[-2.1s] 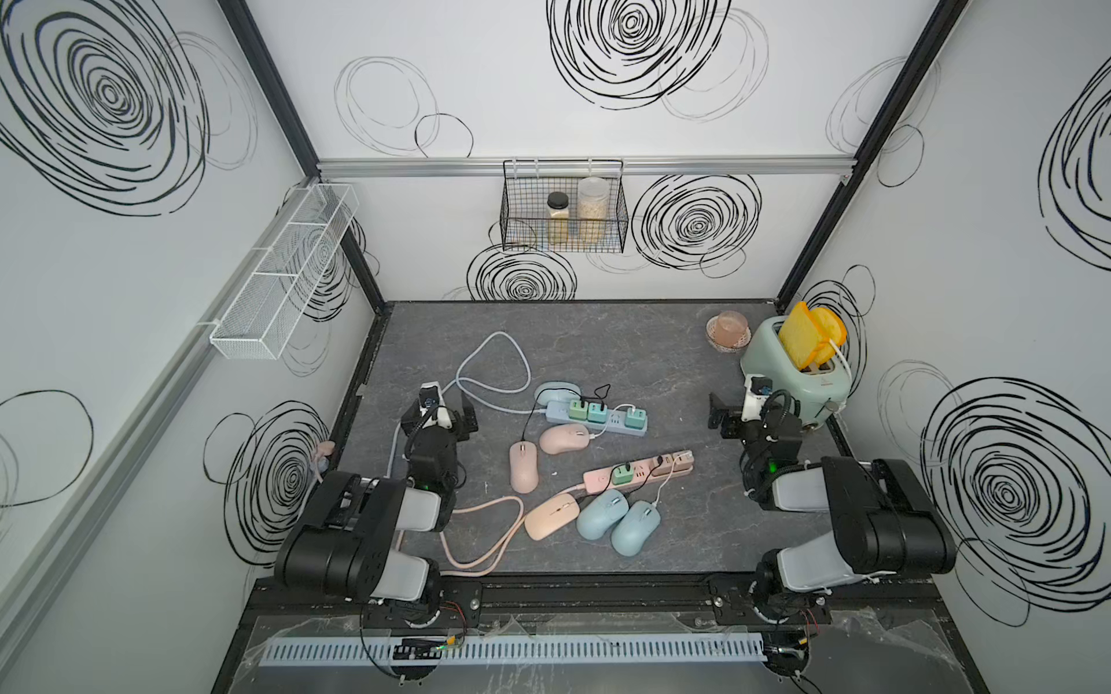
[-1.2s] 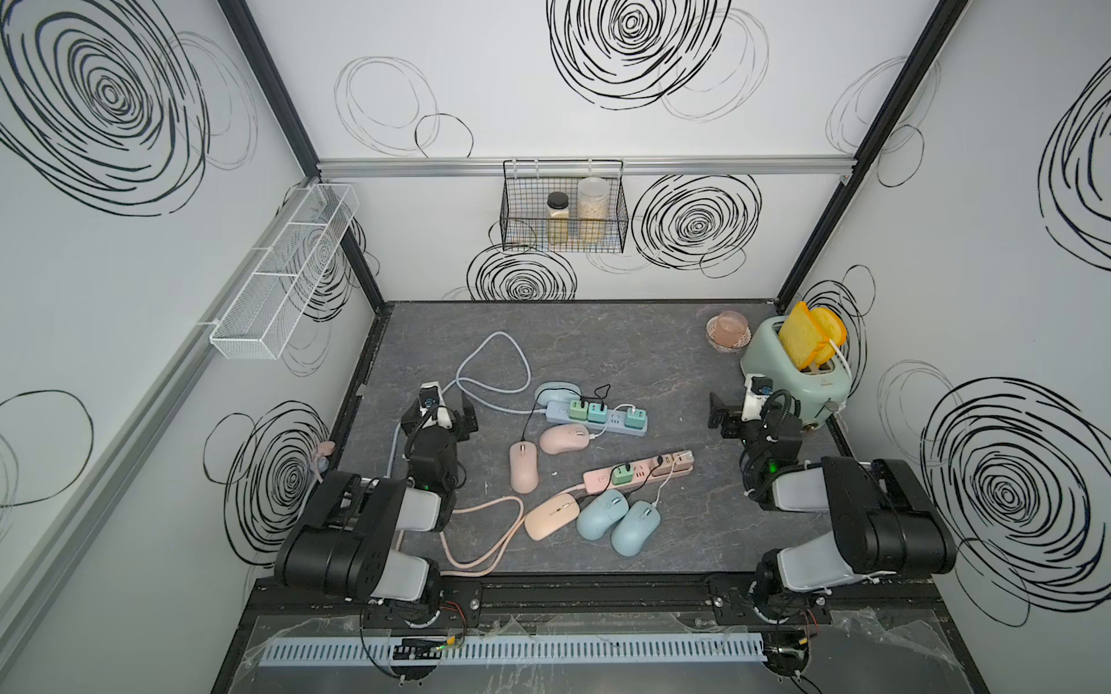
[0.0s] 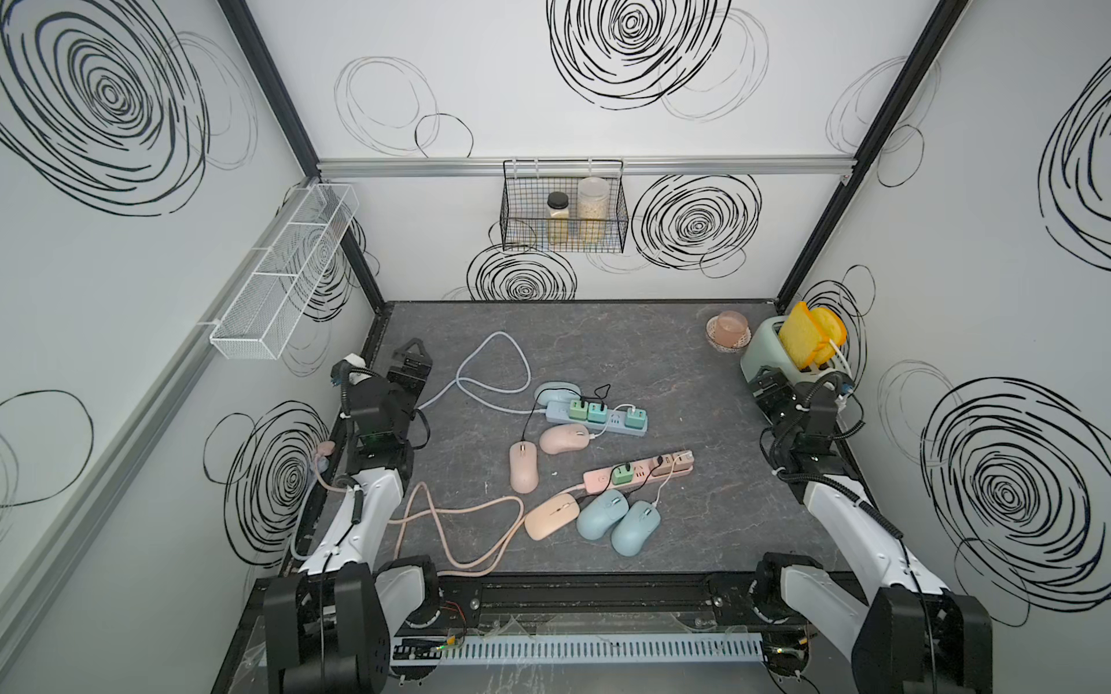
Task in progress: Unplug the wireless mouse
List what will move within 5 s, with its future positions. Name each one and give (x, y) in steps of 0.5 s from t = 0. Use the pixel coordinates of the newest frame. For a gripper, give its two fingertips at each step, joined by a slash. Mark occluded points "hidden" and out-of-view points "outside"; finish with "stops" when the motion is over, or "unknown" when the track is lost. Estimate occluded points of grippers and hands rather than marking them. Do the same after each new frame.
robot's left gripper: (405, 372)/(418, 341) (492, 353)/(521, 346) (564, 486)/(605, 514) (523, 498)/(563, 519) (532, 502)/(570, 525) (546, 517)/(577, 542) (546, 518)/(579, 544) (553, 519)/(581, 543) (551, 513)/(574, 531) (555, 504)/(579, 520) (554, 502)/(578, 519)
robot's right gripper: (765, 367)/(791, 401) (687, 375)/(723, 390) (635, 426)/(671, 424) (628, 446)/(663, 442) (628, 453)/(662, 449) (629, 453)/(663, 449) (629, 453)/(663, 449) (626, 457)/(660, 453) (625, 457)/(660, 453) (617, 460)/(636, 457) (580, 488)/(595, 485)

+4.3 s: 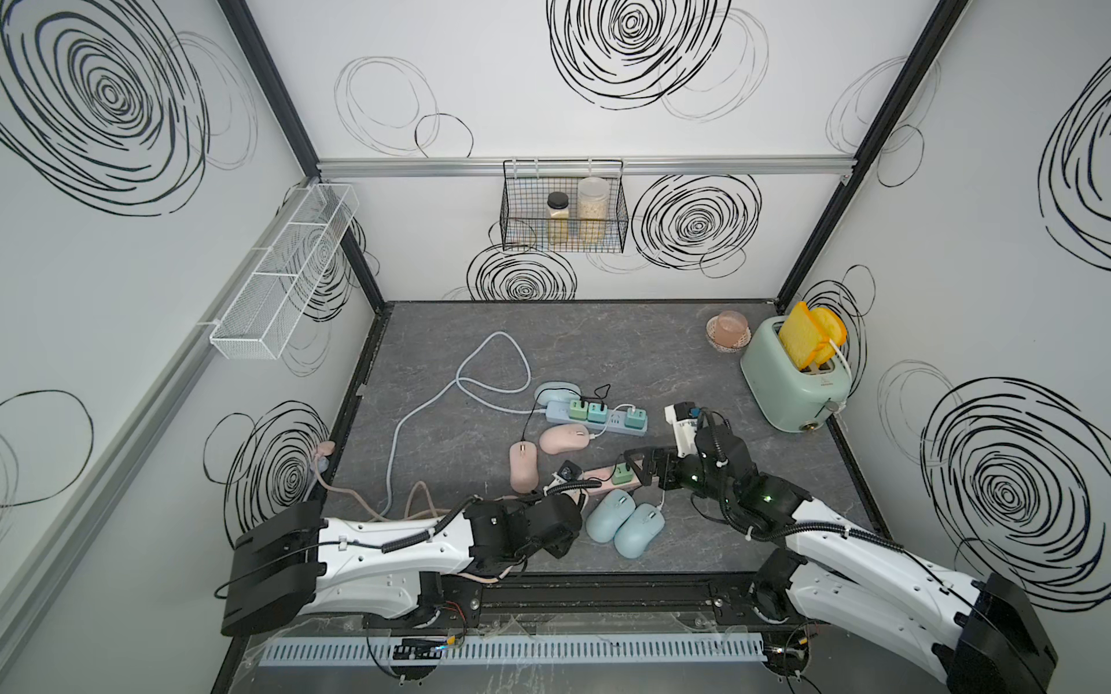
peach wireless mouse: hidden hidden hidden (566, 508) (565, 505) (564, 503) (563, 502) (559, 503) (535, 483) (517, 468) hidden
robot's left gripper: (554, 503)/(578, 519) (553, 505)/(577, 521) (554, 497)/(578, 513) (554, 497)/(578, 514) (552, 497)/(576, 514) (553, 498)/(577, 514) (552, 497)/(576, 512) (548, 500)/(572, 515) (523, 484)/(549, 493) (500, 471)/(526, 472) (466, 464)/(490, 454)
robot's right gripper: (624, 456)/(654, 453) (591, 484)/(604, 480) (579, 486)/(594, 485) (579, 479)/(590, 481) (578, 473)/(586, 476) (577, 472)/(581, 474) (578, 469)/(579, 469) (584, 458)/(585, 458) (581, 479)/(583, 480) (565, 486)/(586, 492) (567, 477)/(587, 475)

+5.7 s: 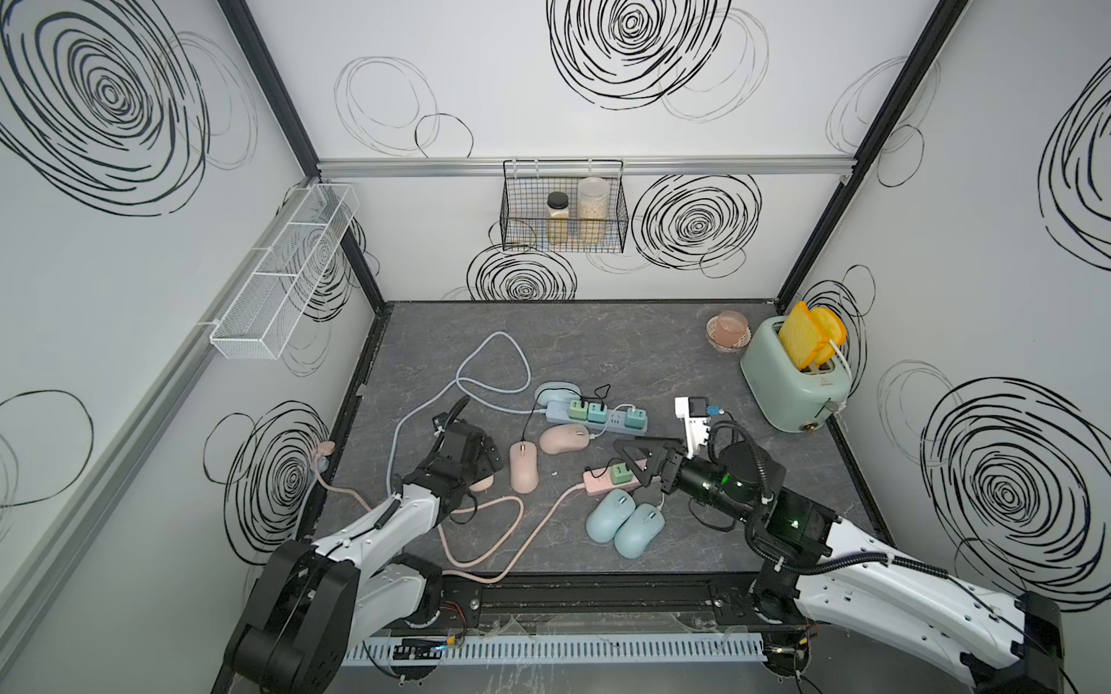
robot's left gripper: (454, 469)/(492, 450) (464, 419)/(503, 403) (489, 420)/(529, 412) (507, 431)/(547, 428) (515, 437)/(556, 437) (521, 449)/(561, 453) (531, 462)/(571, 471) (545, 482)/(583, 499) (549, 495)/(589, 520) stops
robot's right gripper: (615, 444)/(635, 440) (622, 443)/(642, 441) (621, 442)/(643, 441) (622, 441)/(644, 441) (622, 441)/(644, 441) (620, 446)/(643, 446) (620, 453)/(645, 454) (625, 464)/(649, 463) (629, 472)/(652, 469) (629, 477)/(653, 472) (635, 480)/(660, 480)

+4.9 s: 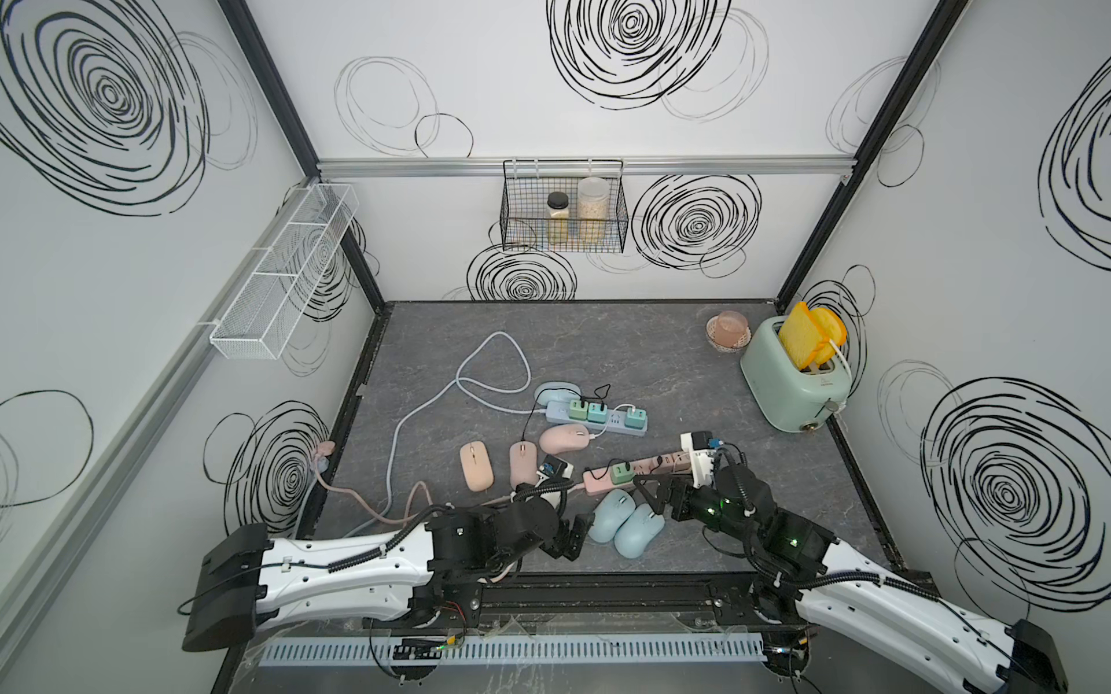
robot's left gripper: (552, 494)/(592, 517) (582, 482)/(617, 509) (604, 461)/(632, 487) (613, 456)/(636, 481) (612, 455)/(633, 481) (616, 460)/(630, 479) (617, 462)/(631, 482) (614, 463)/(630, 487) (621, 472)/(629, 484) stops
robot's right gripper: (634, 479)/(659, 479) (646, 468)/(669, 469) (663, 466)/(686, 472) (661, 472)/(684, 478) (660, 473)/(683, 480) (660, 477)/(683, 483) (657, 479)/(681, 485) (655, 480)/(679, 486) (653, 485)/(677, 491) (654, 484)/(678, 489) (664, 478)/(682, 482)

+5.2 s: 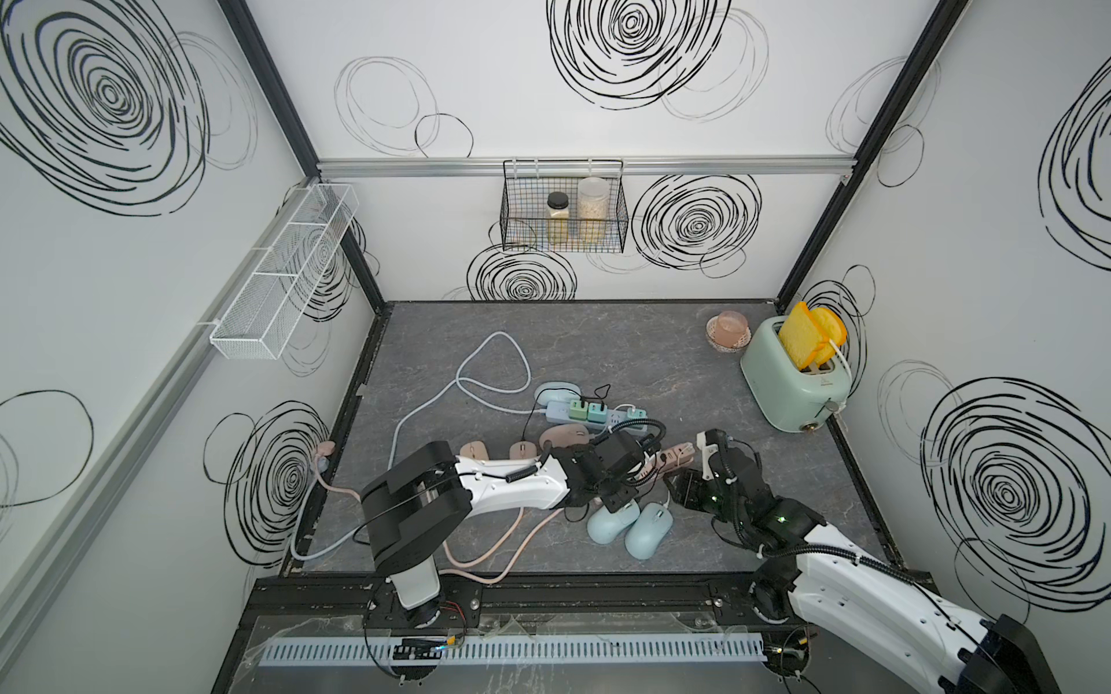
robot's left gripper: (622, 472)/(630, 483) (622, 472)/(630, 484) (622, 472)/(630, 484) (623, 473)/(631, 484) (623, 473)/(631, 484) (623, 473)/(631, 484) (624, 473)/(632, 484) (622, 471)/(630, 481) (622, 472)/(630, 483) (626, 464)/(634, 476) (622, 424)/(632, 432)
robot's right gripper: (664, 477)/(682, 481) (658, 476)/(677, 481) (650, 482)/(669, 489) (646, 475)/(667, 484) (646, 475)/(666, 485) (641, 471)/(662, 481) (642, 471)/(662, 481) (641, 470)/(661, 481) stops

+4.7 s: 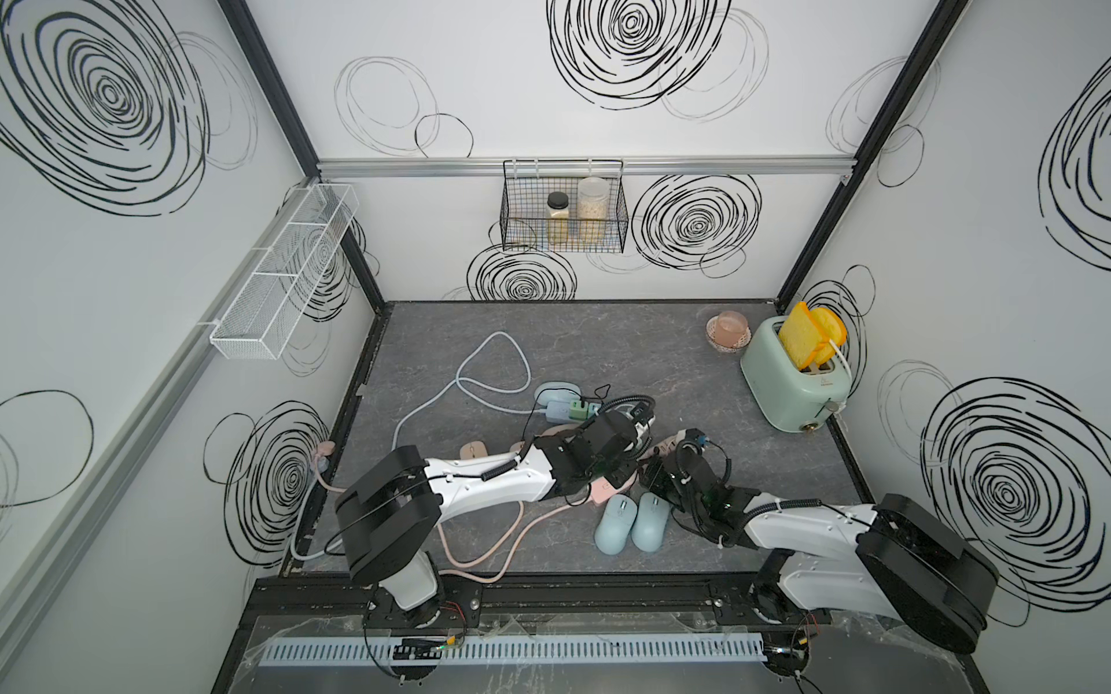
green charger with black cable: hidden (601, 408) (571, 399) (507, 392) (475, 401) (452, 414) (437, 423) stops
robot's left gripper: (627, 445)/(636, 455) (601, 409)/(613, 415) (572, 406)/(583, 409) (507, 402)/(515, 398) (473, 416)/(478, 409) (447, 429)/(452, 419) (424, 442)/(438, 408) (426, 400)/(442, 370) (542, 410)/(577, 410) (603, 502)/(635, 533) (600, 507)/(634, 536)
robot's right gripper: (639, 468)/(659, 479) (635, 466)/(664, 479) (656, 481)/(688, 494) (652, 469)/(681, 476) (651, 471)/(680, 475) (651, 471)/(680, 476) (652, 471)/(681, 476) (653, 465)/(683, 471) (659, 461)/(687, 467) (672, 456)/(698, 466) (673, 457)/(700, 468)

